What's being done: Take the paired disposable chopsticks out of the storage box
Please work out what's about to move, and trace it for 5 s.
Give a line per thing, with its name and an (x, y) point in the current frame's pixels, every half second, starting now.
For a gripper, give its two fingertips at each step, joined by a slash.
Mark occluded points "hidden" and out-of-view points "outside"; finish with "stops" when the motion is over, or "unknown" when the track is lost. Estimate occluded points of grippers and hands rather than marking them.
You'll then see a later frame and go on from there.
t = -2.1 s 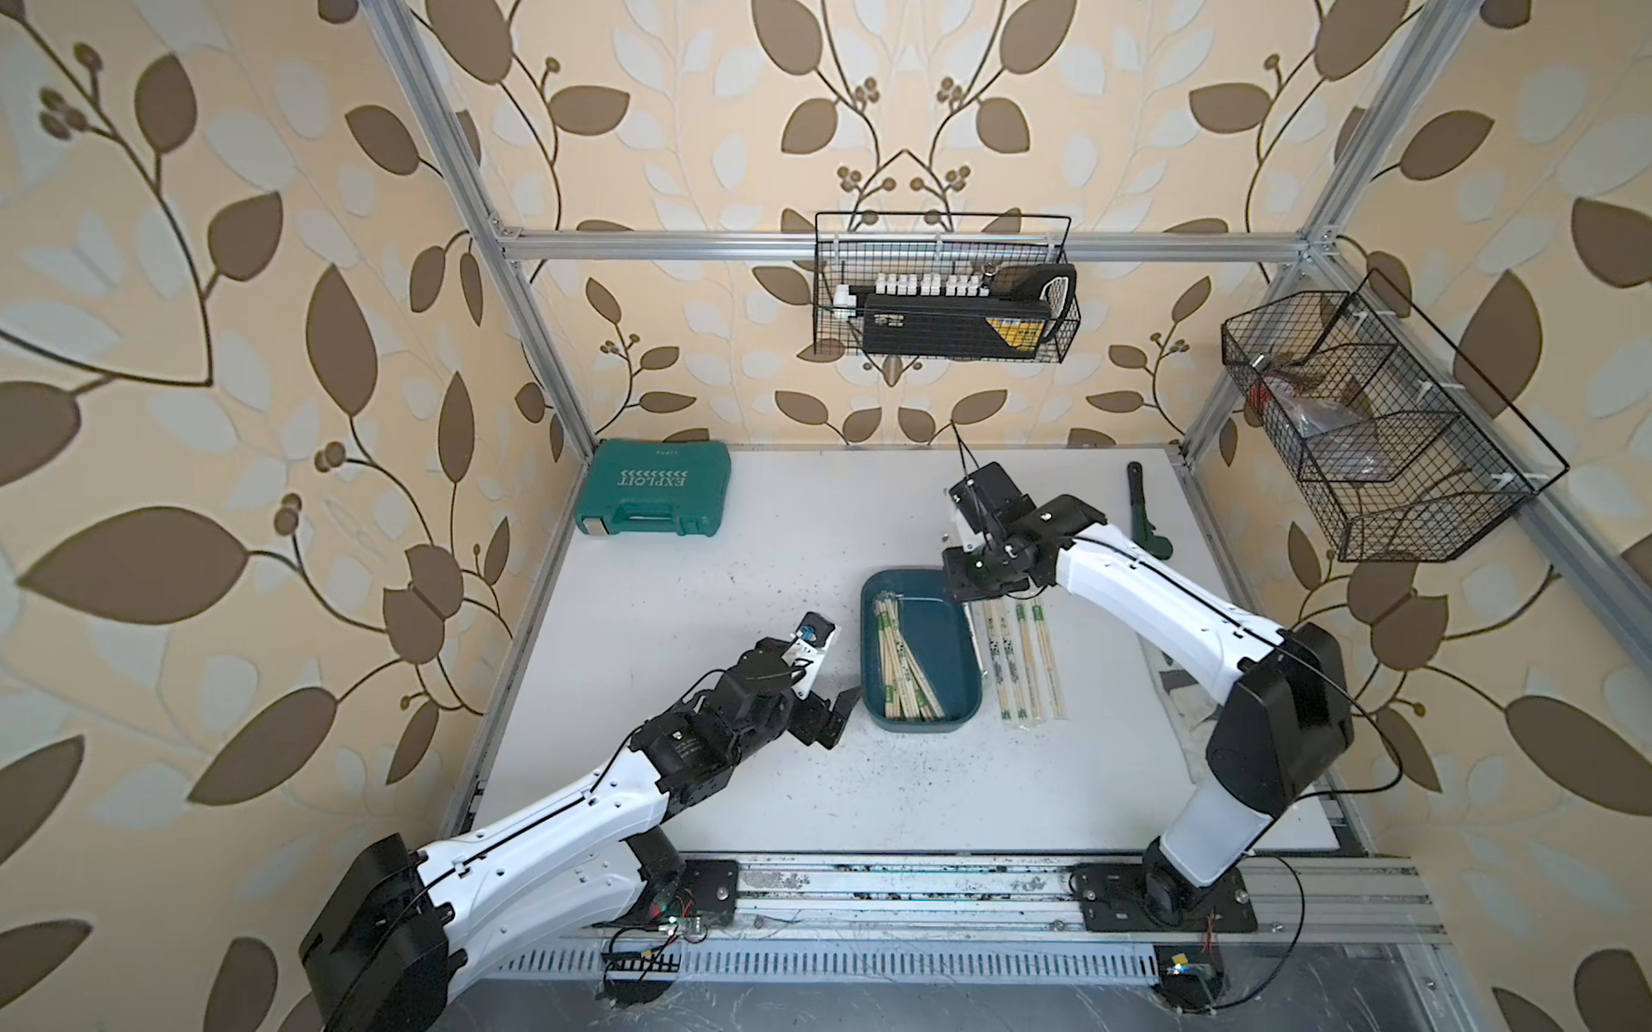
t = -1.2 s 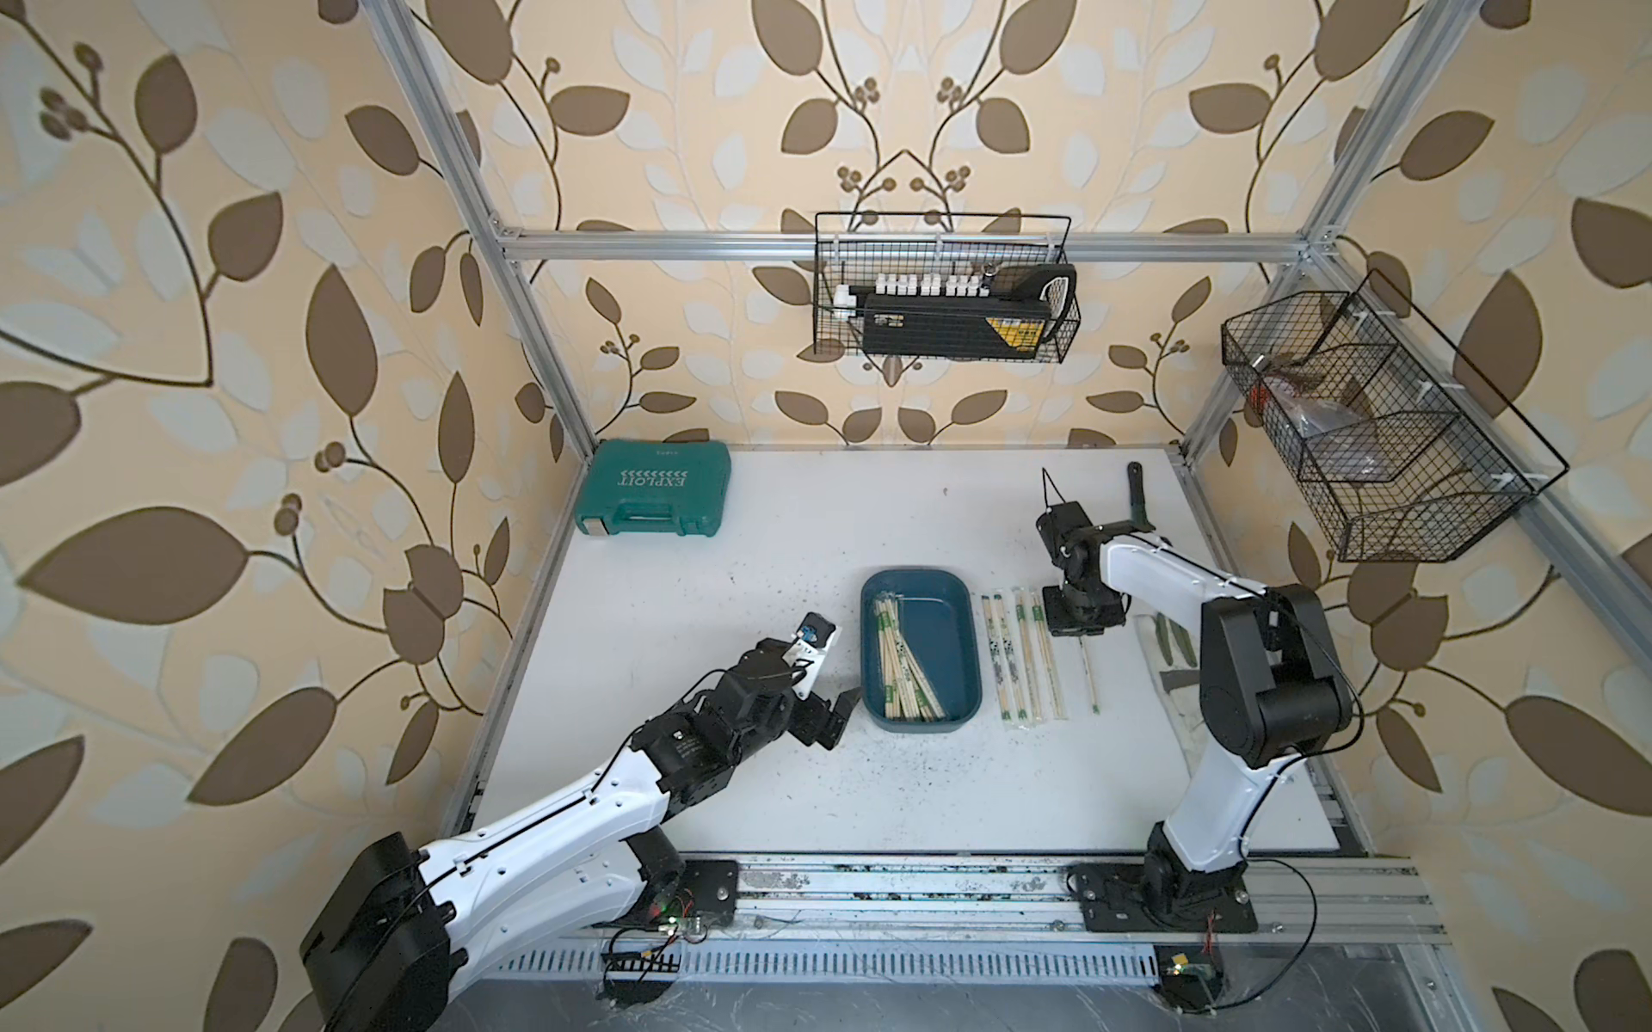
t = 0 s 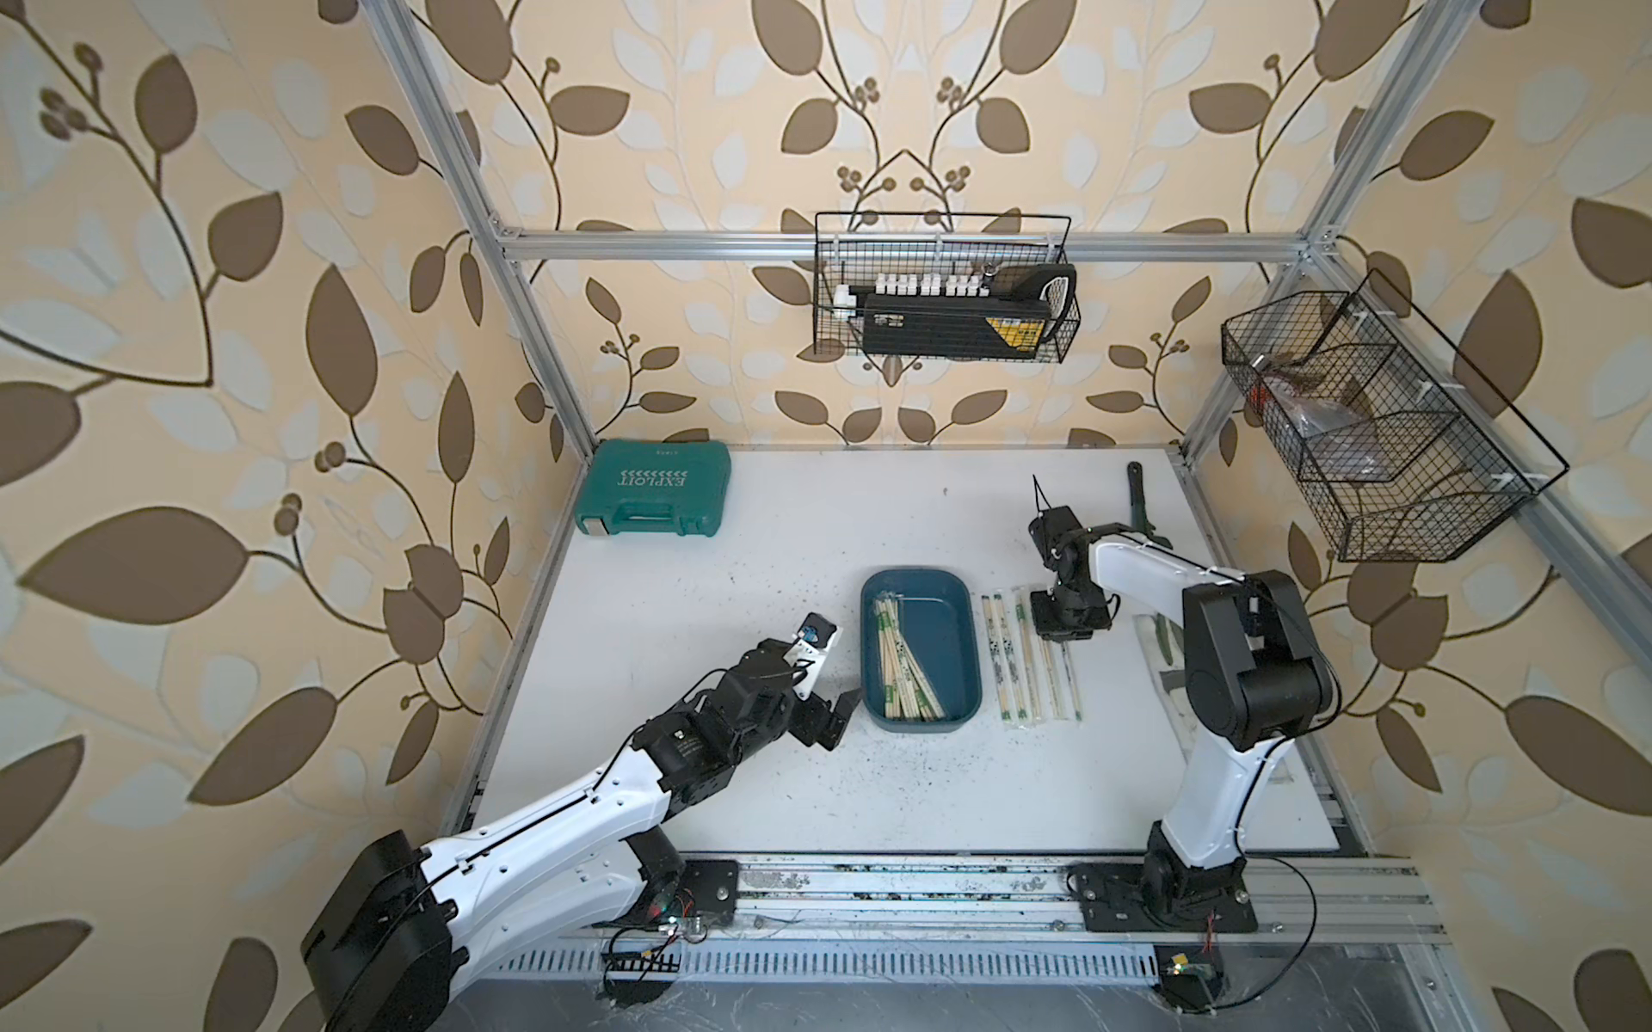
right gripper: (1061, 640)/(1071, 640) (1061, 640)/(1074, 640) (1056, 630)/(1074, 627) (1064, 614)/(1082, 611) (998, 631)/(1016, 626) (915, 645)/(933, 640) (892, 652)/(910, 647) stops

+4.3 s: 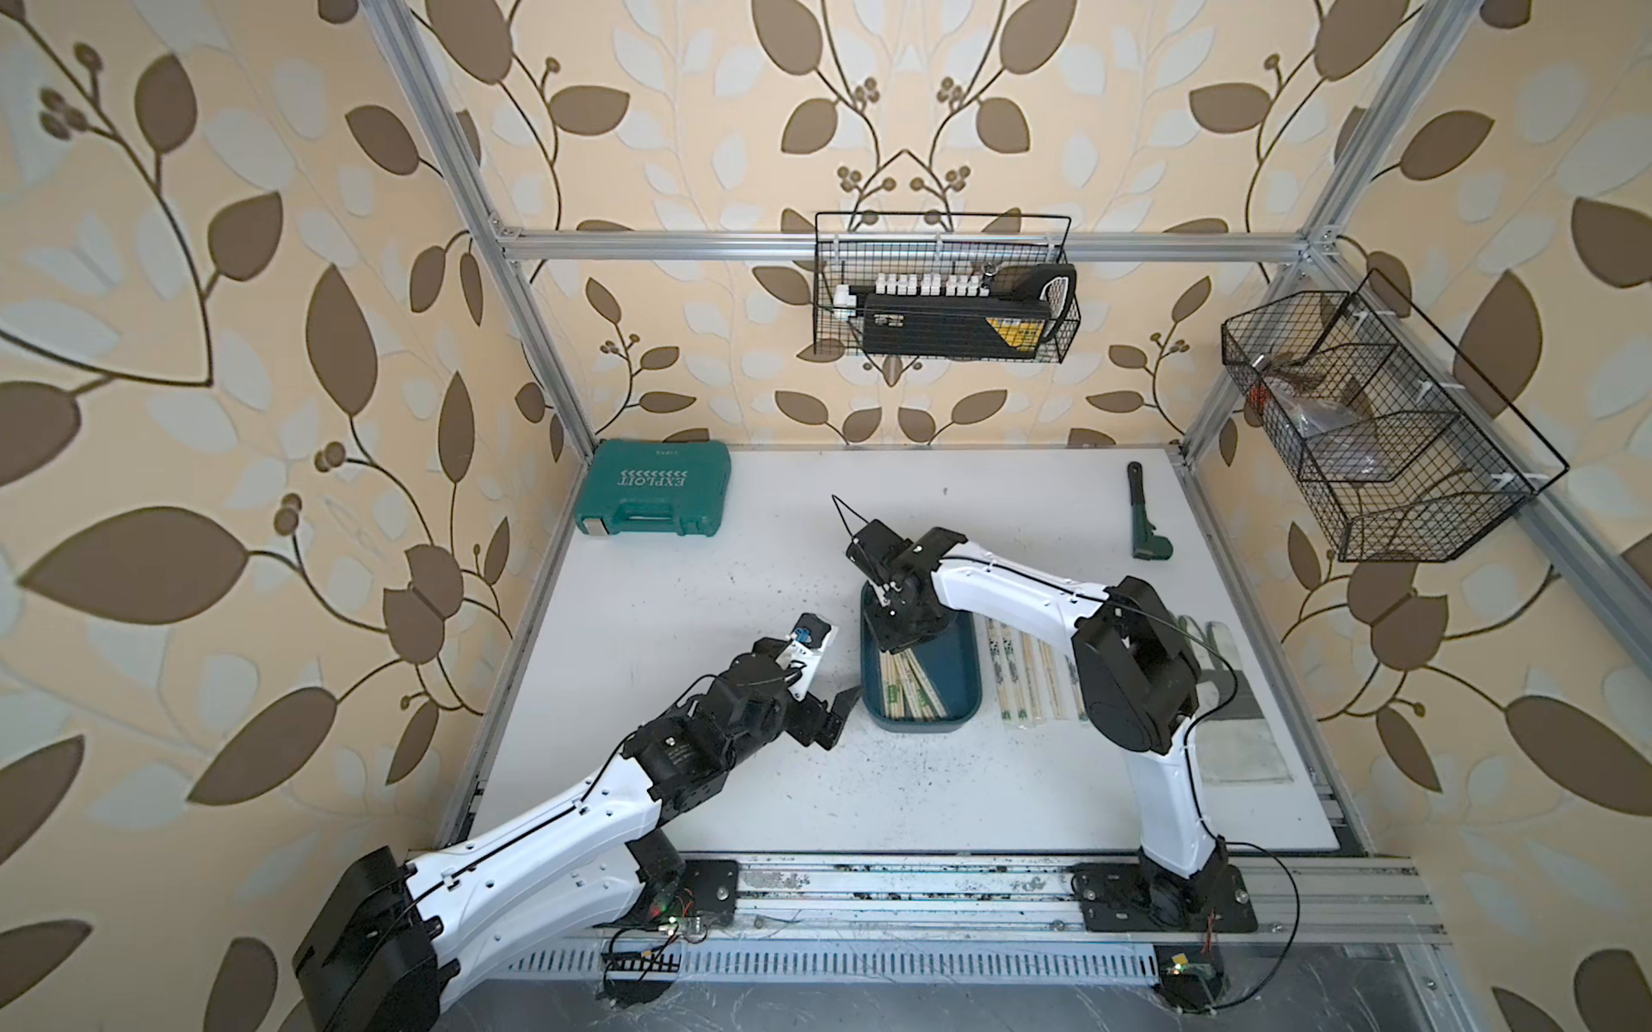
clear-wrapped wooden chopstick pair: (901, 658) (902, 658) (903, 657) (909, 652) (933, 639) (938, 639) (939, 642) (939, 642) (941, 642) (961, 632) (1033, 623)
right gripper: (893, 648)/(906, 645) (895, 650)/(906, 648) (896, 652)/(906, 649) (901, 642)/(912, 640) (929, 615)/(941, 613) (938, 609)/(954, 606) (928, 632)/(945, 626) (930, 634)/(944, 630) (933, 630)/(943, 627) (952, 609)/(962, 608) (1024, 593)/(1034, 593)

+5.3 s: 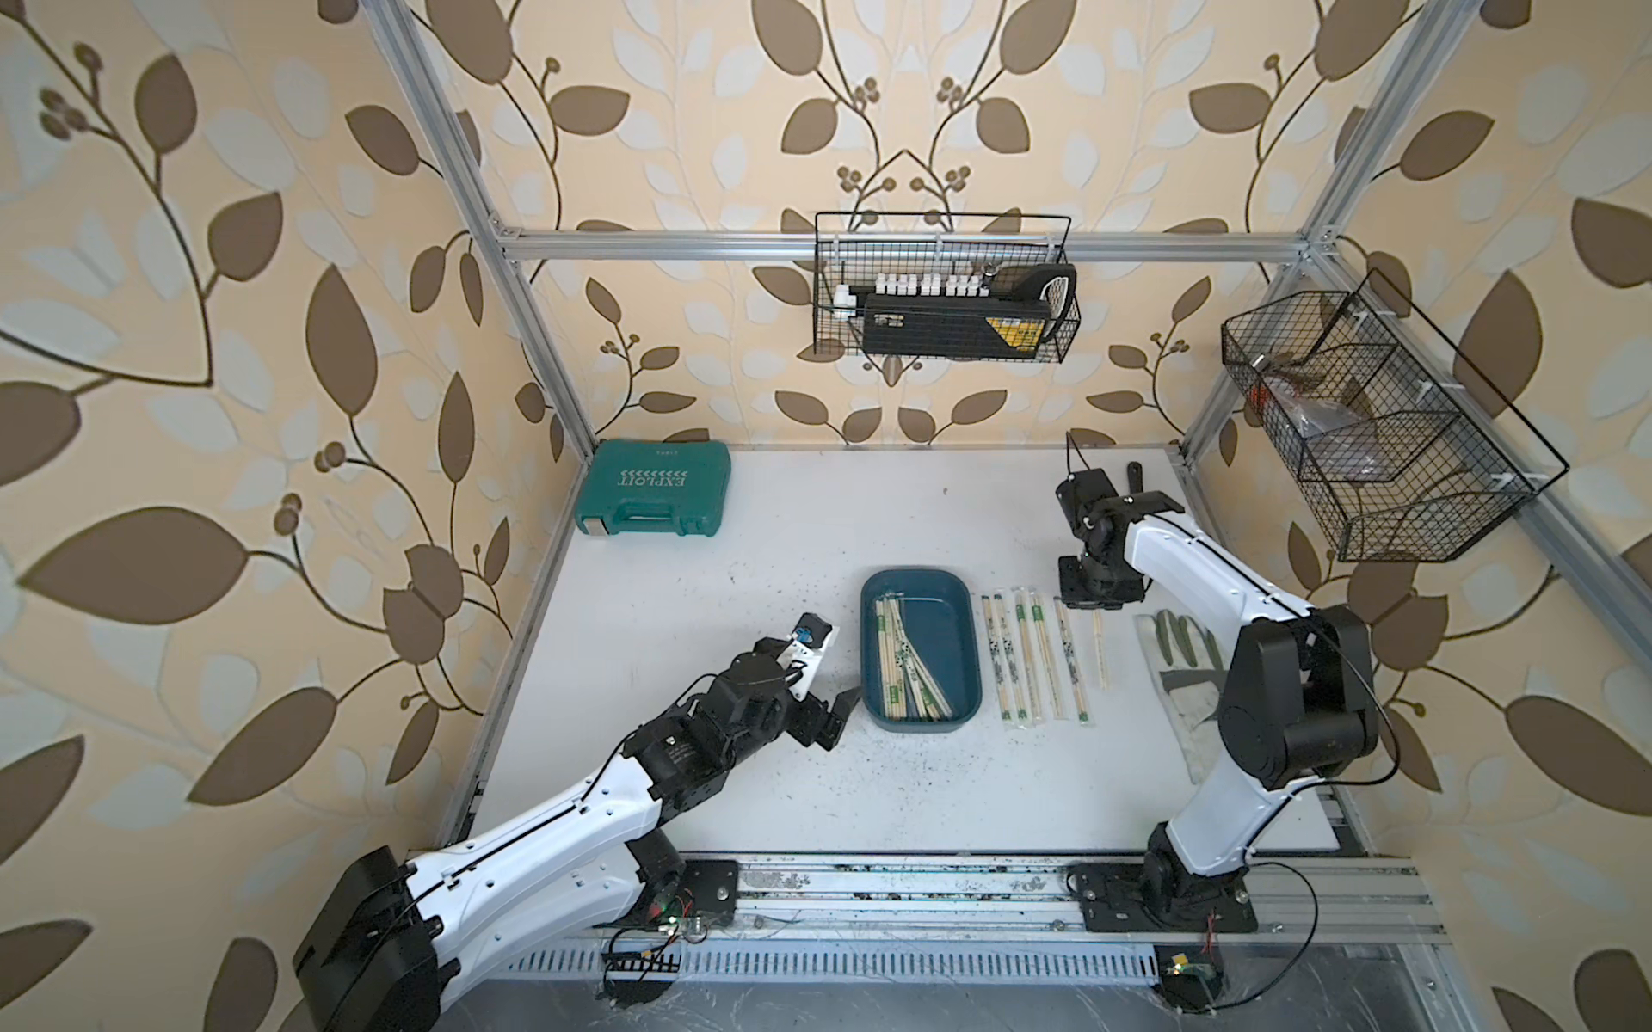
left gripper: (860, 689)/(826, 666) (860, 689)/(826, 666) (860, 689)/(826, 666) (860, 689)/(826, 666) (861, 684)/(831, 663) (868, 662)/(858, 650) (876, 640)/(885, 637) (881, 629)/(902, 631) (884, 633)/(903, 636) stops
right gripper: (1092, 609)/(1102, 609) (1088, 622)/(1099, 622) (1085, 630)/(1096, 630) (1083, 634)/(1096, 633) (1076, 635)/(1092, 635) (1051, 626)/(1065, 639) (1025, 617)/(1038, 643) (1008, 613)/(1022, 647) (1005, 615)/(1021, 653) stops

